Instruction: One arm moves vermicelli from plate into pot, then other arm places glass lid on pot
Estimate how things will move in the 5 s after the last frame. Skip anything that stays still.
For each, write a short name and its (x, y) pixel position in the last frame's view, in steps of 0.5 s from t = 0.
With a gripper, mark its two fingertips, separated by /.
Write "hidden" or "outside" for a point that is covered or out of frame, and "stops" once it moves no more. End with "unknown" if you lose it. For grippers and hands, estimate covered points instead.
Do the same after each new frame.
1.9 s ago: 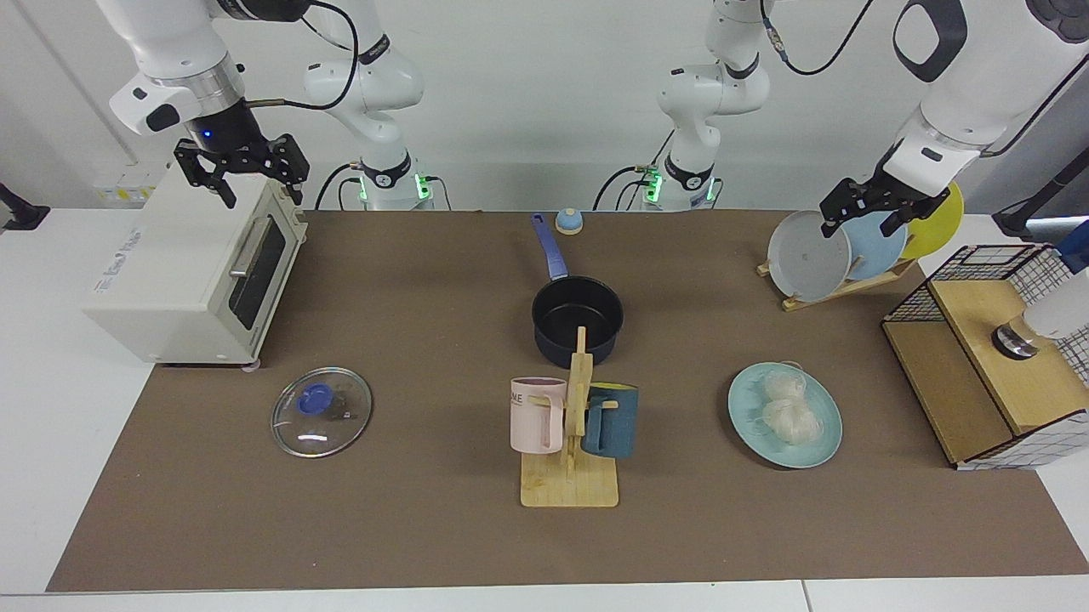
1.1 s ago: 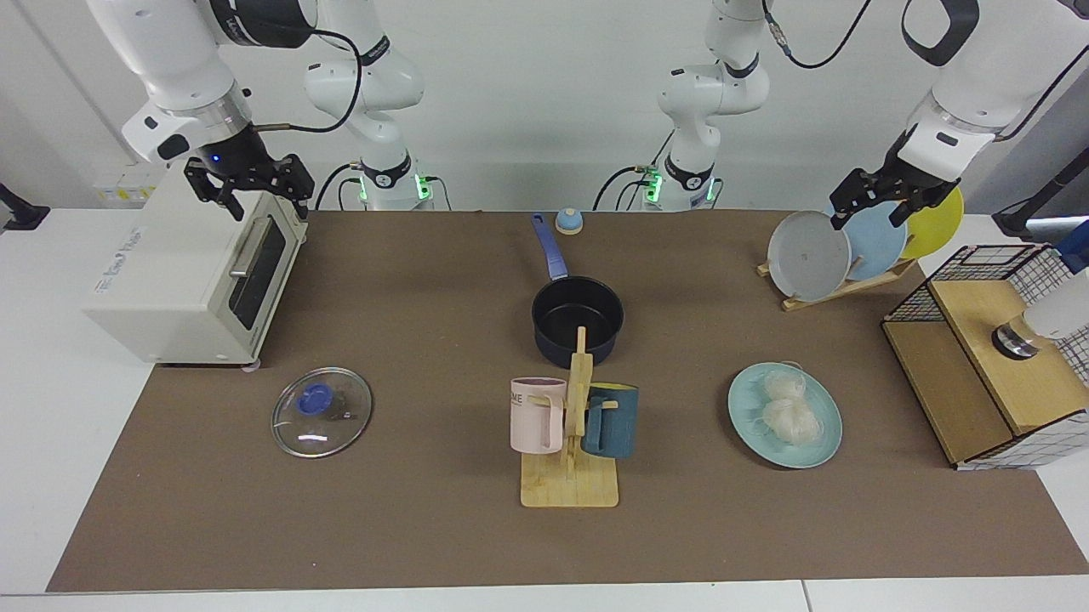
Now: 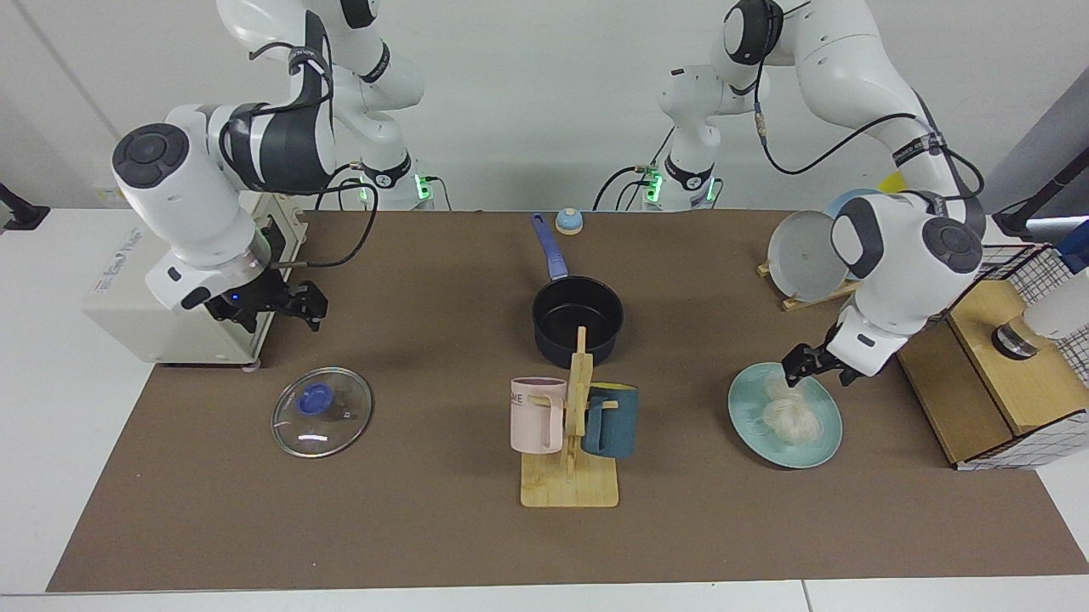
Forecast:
white vermicelli bundle: (788, 408) (789, 413) (792, 416) (797, 418) (821, 343) (802, 285) (698, 287) (608, 298) (577, 313) stops
glass lid with blue knob: (322, 411) (322, 411) (322, 411) (322, 411) (322, 411) (321, 412) (319, 413) (309, 396) (301, 369) (308, 350) (351, 333)
robot's left gripper: (793, 381)/(843, 380) (767, 398)/(814, 397) (774, 405)/(799, 405) (780, 405)/(799, 405) (806, 339)/(826, 339) (809, 262)/(830, 262) (694, 266)/(715, 265) (581, 283)/(600, 284) (567, 307)/(583, 307) (555, 303)/(601, 302) (630, 283)/(682, 277)
robot's right gripper: (256, 327)/(315, 326) (268, 372)/(325, 371) (280, 399)/(334, 397) (295, 405)/(347, 401) (293, 404)/(344, 396) (306, 403)/(337, 398) (311, 403)/(334, 399) (297, 388)/(322, 383) (289, 358)/(315, 353) (292, 339)/(317, 334) (337, 331)/(361, 327)

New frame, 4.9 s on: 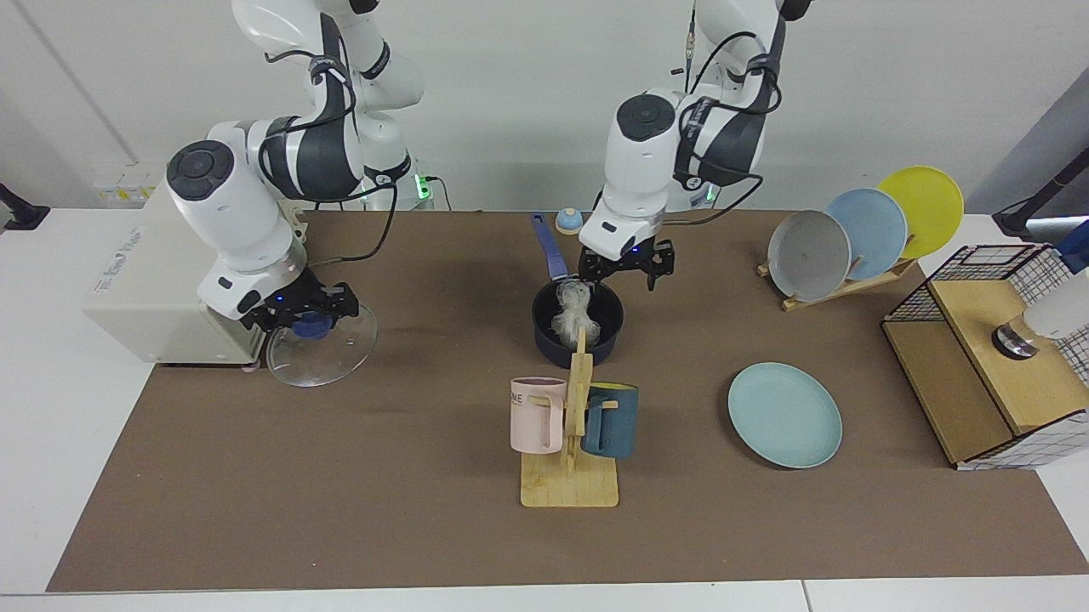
glass lid with blue knob: (322, 342) (427, 312) (518, 292) (559, 300) (571, 313) stops
robot's left gripper: (596, 292)/(646, 288) (728, 254)/(782, 251) (783, 248)/(836, 246) (780, 244)/(834, 242) (778, 243)/(832, 241) (783, 237)/(837, 235) stops
robot's right gripper: (310, 333)/(334, 329) (420, 309)/(444, 307) (514, 276)/(536, 278) (555, 292)/(576, 296) (564, 303)/(584, 306) (568, 303)/(588, 307) stops

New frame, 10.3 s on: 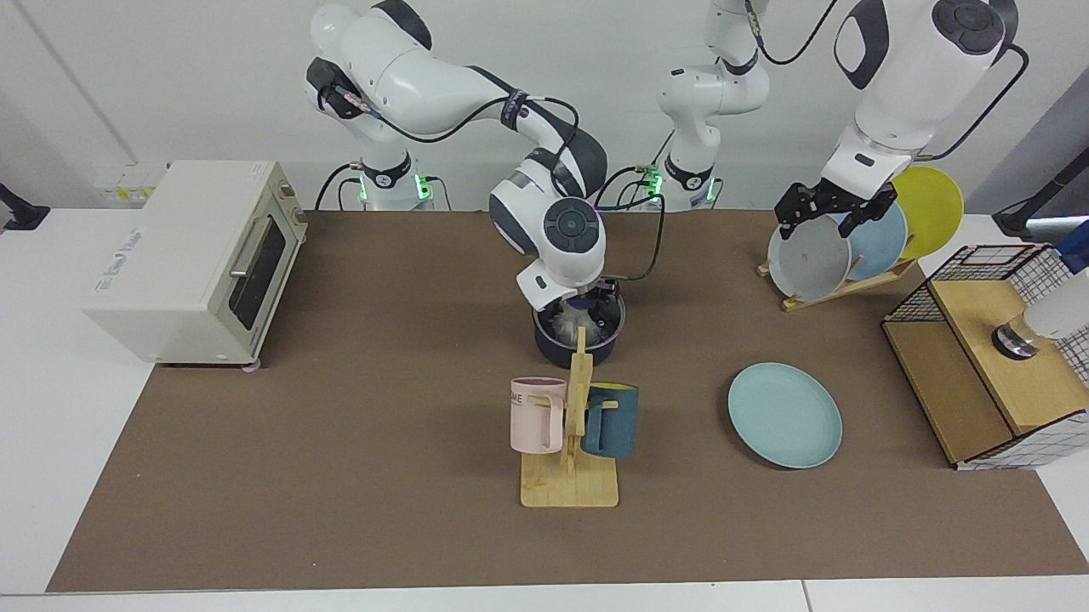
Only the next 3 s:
robot's right gripper: (554, 292)/(599, 301) (563, 283)/(610, 289) (518, 286)/(570, 289) (417, 284)/(472, 286) (312, 260)/(371, 261) (224, 221)/(287, 226) (211, 209)/(275, 214)

